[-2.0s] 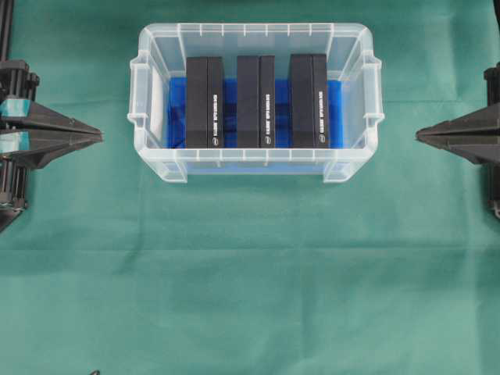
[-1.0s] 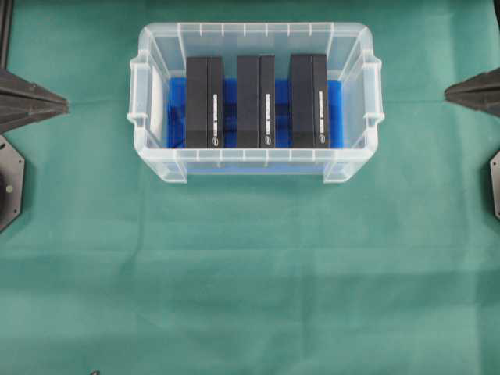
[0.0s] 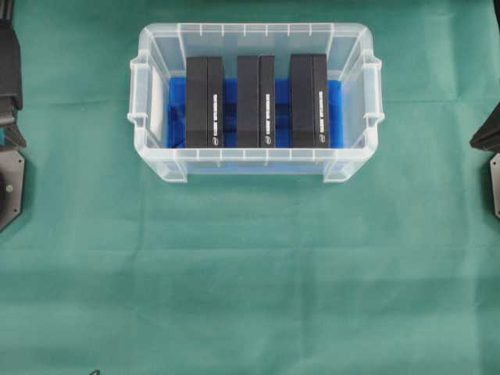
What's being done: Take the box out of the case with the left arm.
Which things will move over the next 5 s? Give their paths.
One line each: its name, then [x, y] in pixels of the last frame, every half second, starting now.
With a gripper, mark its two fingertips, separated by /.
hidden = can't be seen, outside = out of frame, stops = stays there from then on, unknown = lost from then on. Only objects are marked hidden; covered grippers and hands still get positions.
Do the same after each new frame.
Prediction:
left gripper: [24, 148]/[26, 143] [6, 155]/[16, 148] outside outside outside [0, 89]/[9, 92] [0, 86]/[17, 89] [41, 81]/[74, 84] [138, 77]/[187, 82] [211, 81]/[264, 86] [231, 84]/[284, 90]
right gripper: [470, 141]/[471, 146] [473, 136]/[475, 141] [472, 135]/[474, 140] [470, 135]/[472, 139] [470, 131]/[471, 136] [469, 130]/[471, 135] [468, 130]/[470, 135] stops

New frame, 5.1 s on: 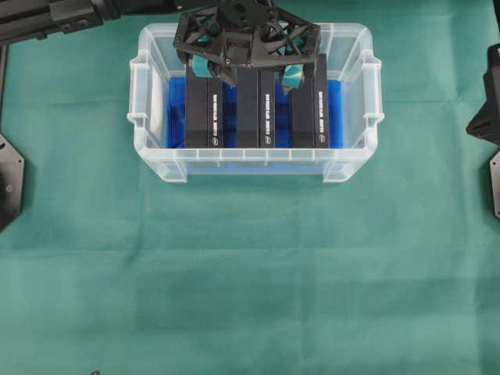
black RealSense camera box: [255, 107] [255, 107] [255, 107] [255, 107] [255, 107] [255, 107] [255, 107] [254, 107] [252, 106] [255, 93] [257, 74]
left gripper: [233, 84]/[286, 91] [232, 84]/[285, 90] [232, 87]/[285, 93] [233, 91]/[285, 97] [231, 100]/[280, 107] [231, 101]/[280, 106] [232, 106]/[280, 112] [232, 109]/[277, 113] [234, 108]/[273, 112] [234, 86]/[278, 92] [233, 57]/[282, 63]
right gripper: [466, 128]/[467, 133] [466, 128]/[467, 133] [466, 127]/[467, 132] [466, 127]/[467, 131] [466, 125]/[467, 130] [466, 125]/[468, 130] [466, 125]/[468, 130] [466, 123]/[468, 127] [467, 118]/[469, 123] stops

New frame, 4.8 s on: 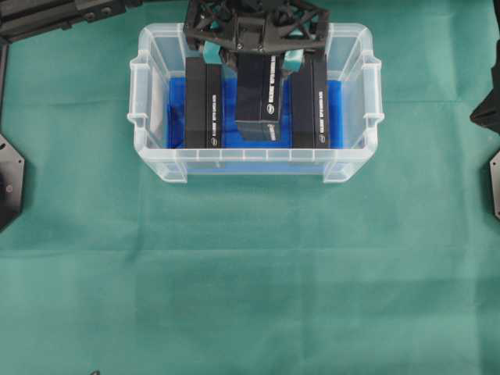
black RealSense camera box: [259, 83] [254, 62] [251, 64] [249, 65] [249, 65] [248, 66] [248, 66] [254, 134] [251, 196] [235, 249] [238, 258]
left gripper: [237, 68]/[284, 74] [227, 42]/[279, 48] [224, 44]/[277, 50] [223, 45]/[276, 52] [222, 45]/[275, 52] [222, 45]/[275, 52] [222, 45]/[275, 52] [228, 120]/[281, 126] [225, 190]/[278, 194] [210, 249]/[262, 252] [213, 262]/[261, 264]

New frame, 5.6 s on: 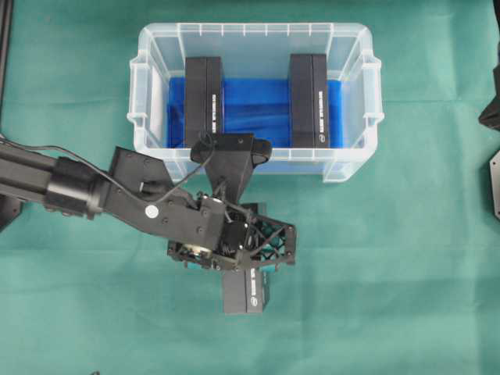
left gripper: [221, 266]/[262, 268] [216, 263]/[258, 266] [216, 270]/[259, 270] [214, 268]/[263, 270] [198, 262]/[254, 266] [177, 247]/[237, 252] [143, 252]/[203, 257] [52, 264]/[108, 268] [12, 245]/[64, 249] [4, 193]/[54, 198] [2, 135]/[49, 139]

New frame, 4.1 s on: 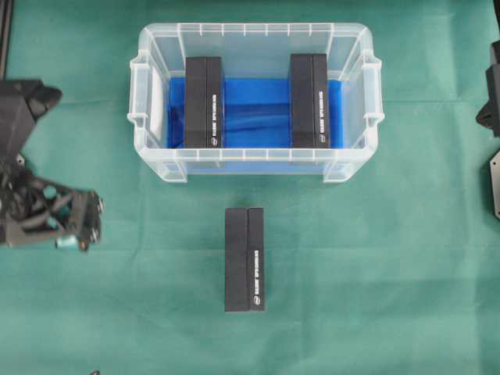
left gripper: [6, 240]/[58, 244] [4, 181]/[53, 185] [1, 123]/[48, 127] [28, 86]/[75, 91] [96, 80]/[146, 85] [159, 82]/[210, 88] [169, 82]/[220, 88] [168, 82]/[219, 88] [169, 84]/[219, 91] [173, 92]/[221, 98] [180, 104]/[225, 109]

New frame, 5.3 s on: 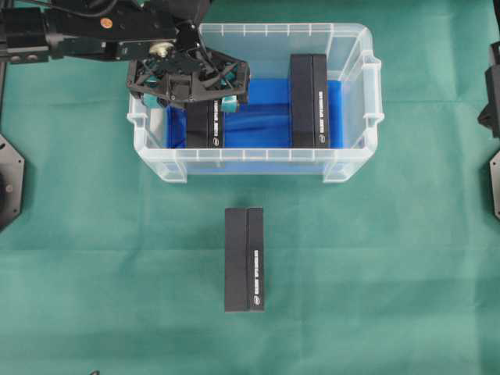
black RealSense camera box: [206, 108] [205, 108] [204, 108] [202, 102] [196, 90] [180, 69] [179, 68] [178, 69] [178, 69] [179, 78] [171, 147]
left gripper: [184, 109]/[227, 113] [184, 109]/[225, 113] [183, 109]/[222, 114] [178, 98]/[217, 102] [167, 76]/[209, 80] [146, 45]/[192, 47] [144, 44]/[190, 47] [144, 45]/[190, 47] [144, 45]/[190, 47] [145, 53]/[192, 56] [134, 130]/[182, 133]

